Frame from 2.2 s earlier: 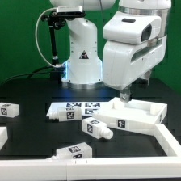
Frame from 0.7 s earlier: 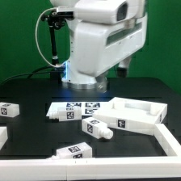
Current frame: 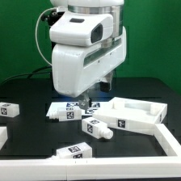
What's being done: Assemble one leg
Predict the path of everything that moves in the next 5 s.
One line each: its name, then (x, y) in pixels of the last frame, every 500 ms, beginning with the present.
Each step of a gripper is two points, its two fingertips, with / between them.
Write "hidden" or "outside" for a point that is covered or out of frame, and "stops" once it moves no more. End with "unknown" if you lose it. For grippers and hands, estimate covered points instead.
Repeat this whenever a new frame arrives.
white table leg with tags: (97, 128) (97, 128) (97, 128) (97, 128) (96, 129) (76, 126) (46, 124) (38, 127) stops
gripper: (87, 106)/(103, 92) (92, 131)/(107, 120) (93, 131)/(110, 120) (94, 140)/(110, 128) (96, 139)/(106, 131) (78, 135)/(85, 130) (40, 132)/(48, 127) (37, 135)/(50, 126) (68, 133)/(81, 121) (72, 135)/(82, 123) (80, 139)/(80, 128)

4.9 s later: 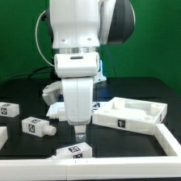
white table leg with tags: (72, 153) (72, 153) (71, 153) (70, 153) (64, 152) (58, 152) (52, 151) (44, 151) (40, 152) (29, 150) (22, 147)
gripper: (80, 139)/(80, 128) (82, 142)/(79, 132) (89, 152)/(83, 141) (86, 155)/(81, 145) (84, 151)/(83, 149) (81, 150)/(81, 150) (68, 147)/(64, 140) (58, 157)/(54, 145) (48, 159)/(46, 146) (47, 155)/(46, 149) (34, 153)/(36, 148)

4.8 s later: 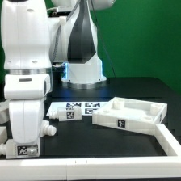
white table leg with tags: (20, 148) (26, 147) (32, 146) (39, 145) stops
gripper: (33, 153)/(34, 148) (45, 151)/(47, 146) (48, 153)/(54, 144) (76, 128)/(87, 120) (88, 121)/(99, 114) (97, 108)/(114, 103) (96, 109)/(113, 104) (93, 103)/(116, 100) (89, 105)/(114, 103) (92, 106)/(116, 104) (94, 107)/(115, 109)

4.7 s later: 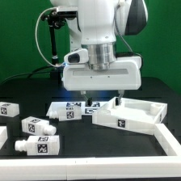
white square tabletop: (131, 115) (132, 116) (132, 116) (125, 109) (121, 106) (119, 107) (118, 113) (119, 125) (123, 137) (128, 142) (128, 143)
gripper: (92, 105)/(116, 105) (97, 110)/(118, 113) (101, 111)/(113, 112) (101, 111)/(103, 111) (85, 106)/(87, 106) (86, 109)/(88, 109) (79, 120)/(82, 120) (81, 125)/(84, 124) (84, 142)/(87, 142) (87, 149)/(90, 148) (81, 145)/(101, 143)

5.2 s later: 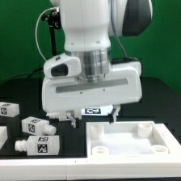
white table leg with tags: (66, 114) (66, 114) (66, 114) (66, 114) (66, 114) (66, 114) (66, 114) (66, 114) (70, 112) (82, 111) (90, 112)
gripper: (81, 130)/(107, 126) (80, 115)/(109, 110) (78, 112)/(101, 105) (73, 104)/(92, 98) (74, 101)/(79, 94) (71, 102)/(74, 95) (66, 113)/(70, 104) (65, 113)/(68, 107) (66, 112)/(69, 108) (76, 109)/(86, 107) (86, 109)/(96, 108)

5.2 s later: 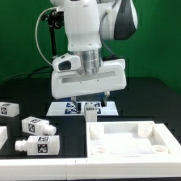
white table leg with tags: (90, 113) (90, 113) (90, 113) (90, 113) (90, 113) (92, 113) (100, 109) (114, 101) (128, 92) (136, 97) (141, 111)
gripper: (82, 110)/(99, 107) (87, 107)/(111, 103) (83, 110)/(107, 104) (77, 114)/(101, 109) (78, 115)/(101, 111) (86, 114)/(98, 113) (99, 101)/(110, 99) (105, 86)/(116, 85) (118, 85)/(132, 82) (124, 86)/(138, 84) (132, 102)/(146, 100)

